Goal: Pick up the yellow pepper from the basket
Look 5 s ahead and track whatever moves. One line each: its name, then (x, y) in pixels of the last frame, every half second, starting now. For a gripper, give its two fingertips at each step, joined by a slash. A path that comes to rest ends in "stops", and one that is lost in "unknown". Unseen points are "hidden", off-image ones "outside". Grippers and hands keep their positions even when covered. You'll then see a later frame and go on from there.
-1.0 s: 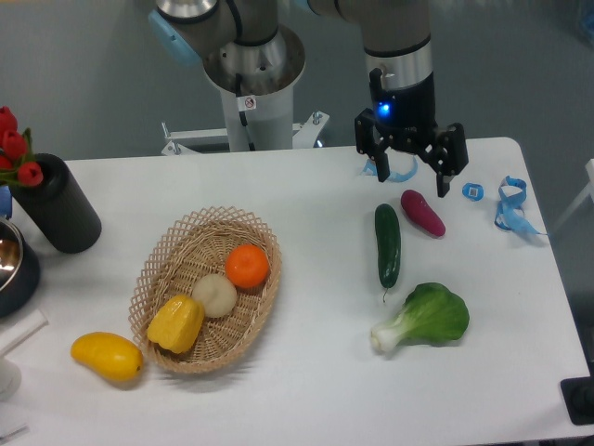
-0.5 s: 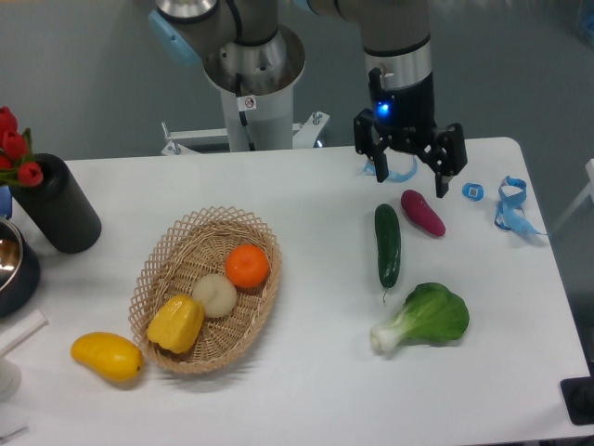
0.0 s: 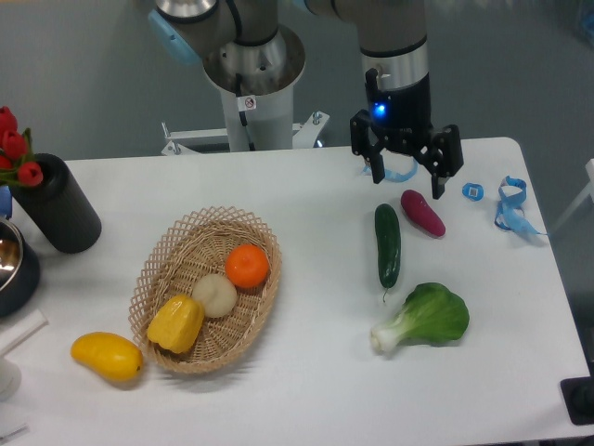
gripper: (436, 195)/(381, 181) (422, 203)/(368, 187) (382, 221)/(324, 208) (291, 265)/(235, 248) (246, 300)/(196, 279) (222, 317)/(179, 289) (204, 321)/(162, 294) (206, 323)/(163, 298) (203, 323)/(161, 299) (202, 327)/(160, 302) (194, 325)/(170, 311)

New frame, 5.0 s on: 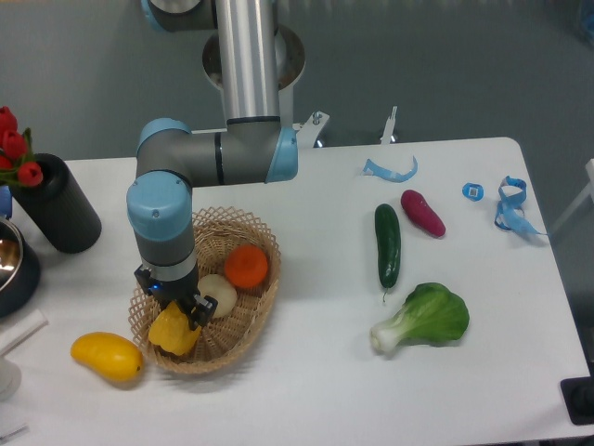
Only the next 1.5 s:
yellow bell pepper: (176, 326) (178, 329) (203, 336) (256, 345)
gripper: (194, 325)/(170, 311) (192, 327)/(172, 316) (216, 328)/(193, 318) (275, 339)/(248, 332)

